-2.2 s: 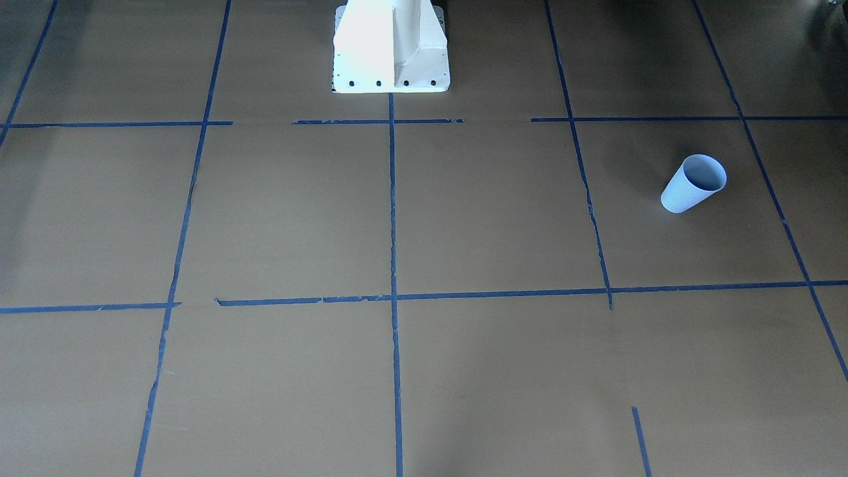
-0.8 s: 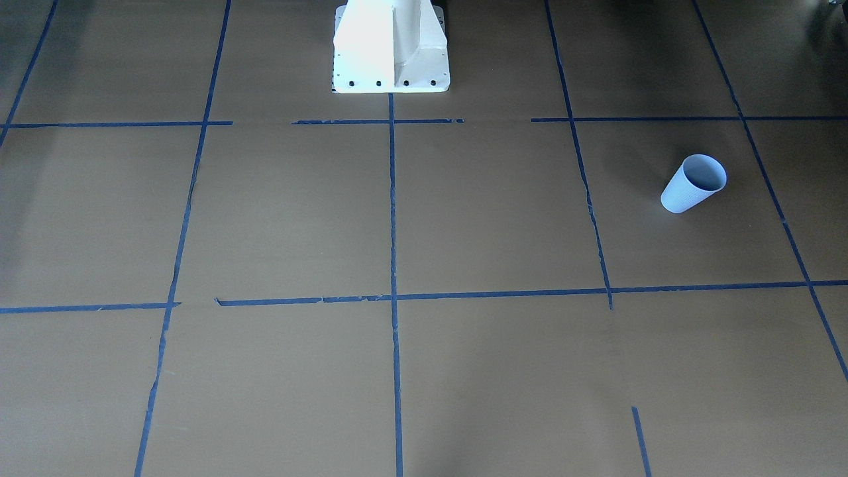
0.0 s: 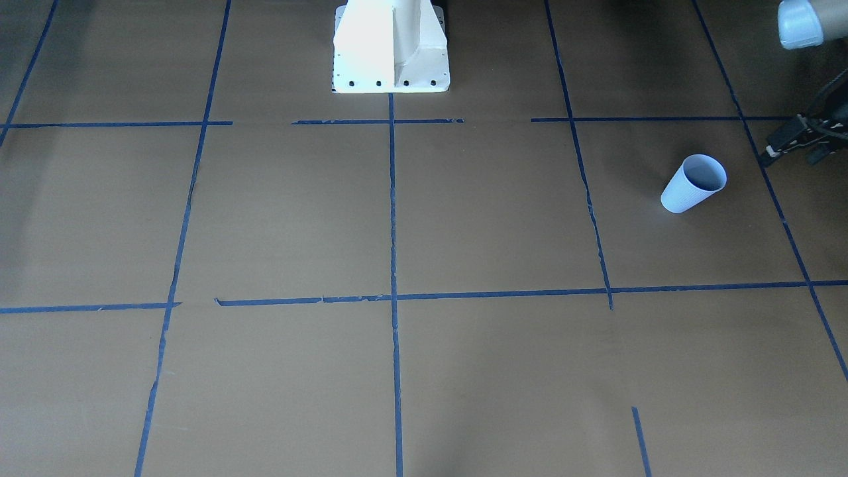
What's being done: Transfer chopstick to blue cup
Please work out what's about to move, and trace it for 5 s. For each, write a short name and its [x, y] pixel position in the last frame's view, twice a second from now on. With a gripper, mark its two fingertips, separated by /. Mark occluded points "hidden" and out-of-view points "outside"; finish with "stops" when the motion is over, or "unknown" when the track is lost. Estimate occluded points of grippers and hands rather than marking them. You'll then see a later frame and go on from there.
blue cup: [693, 183] [693, 183] [693, 183] [692, 182] [689, 179] [670, 169] [553, 180] [436, 192] [405, 196] [391, 200] [387, 199]
robot's left gripper: [809, 161]/[766, 163] [760, 164]/[719, 169] [737, 167]/[698, 170] [728, 170]/[692, 173] [707, 178]/[704, 179] [690, 167]/[688, 167] [578, 165]/[576, 166] [454, 181]/[452, 182] [413, 198]/[411, 199] [409, 196]/[407, 197] [416, 195]/[397, 199]

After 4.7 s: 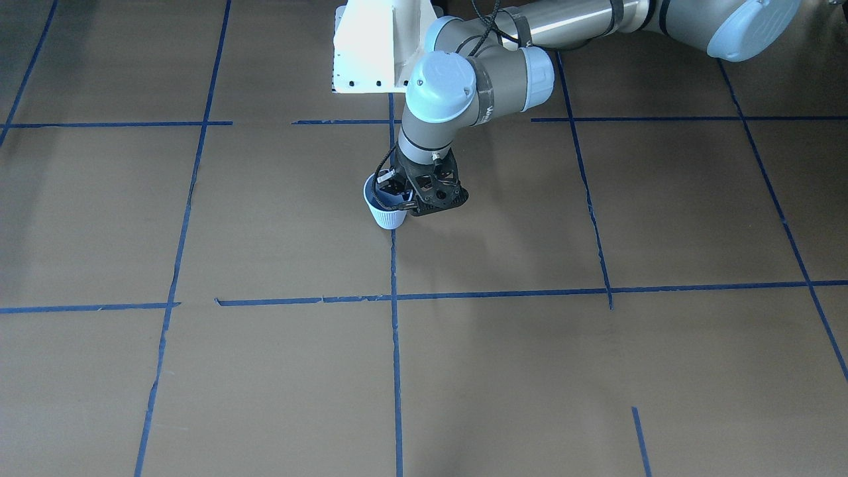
robot's left gripper: [407, 196]/[405, 196] [425, 194]/[393, 201] [439, 181]/[392, 189] [485, 141]/[437, 150] [545, 157]/[496, 167] [556, 160]/[506, 170] [553, 158]/[503, 167] [550, 153]/[500, 161] [548, 151]/[498, 159] stops

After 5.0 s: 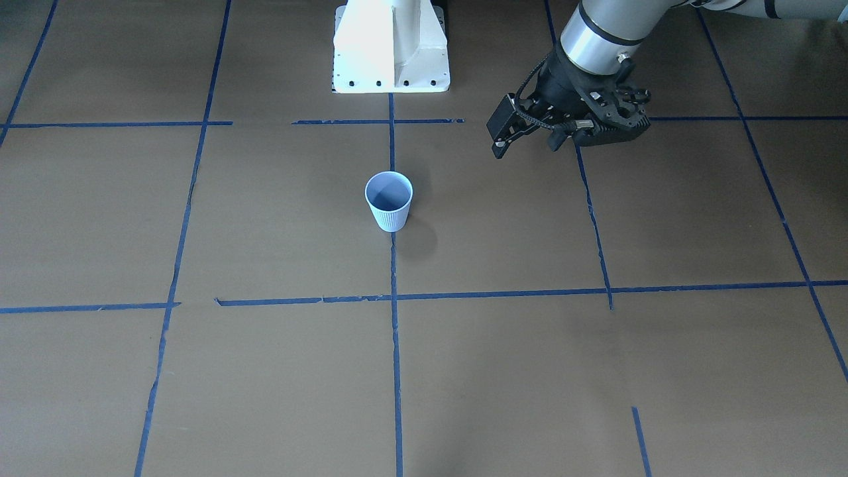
pink chopstick: hidden hidden hidden hidden hidden hidden [219, 156] [301, 157] [383, 158] [389, 153] [393, 188]
robot's left gripper: [548, 148]/[497, 154] [546, 147]/[496, 154] [546, 147]/[495, 154] [547, 148]/[496, 154] [562, 155]/[511, 161] [620, 167]/[566, 171] [685, 173]/[628, 176] [719, 173]/[662, 176] [727, 173]/[669, 176] stops
robot's right gripper: outside outside outside outside outside outside [231, 191]/[225, 192] [336, 191]/[331, 191] [387, 176]/[382, 176] [395, 169]/[390, 170] [401, 169]/[373, 171]

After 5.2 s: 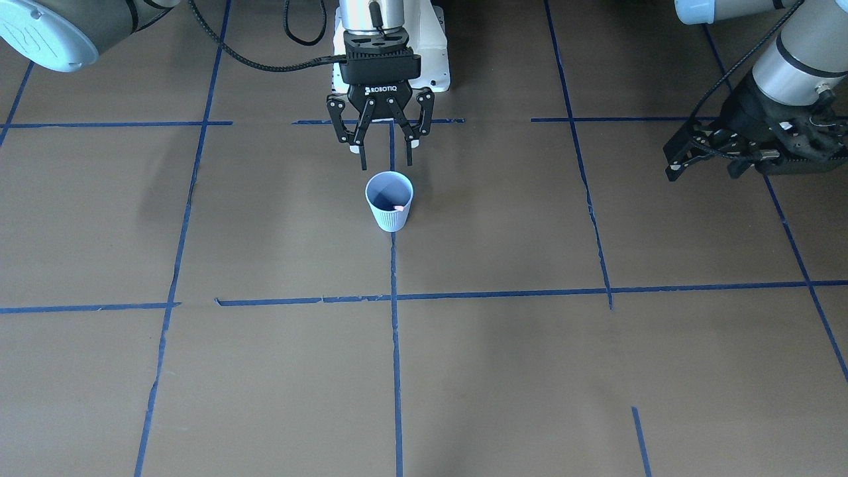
robot's left gripper: [728, 174]/[670, 177] [760, 175]/[700, 177] [839, 174]/[778, 172] outside outside outside outside outside outside stops
robot's right gripper: [410, 163]/[362, 168] [356, 164]/[293, 169] [192, 192]/[118, 203] [4, 214]/outside outside outside outside outside stops

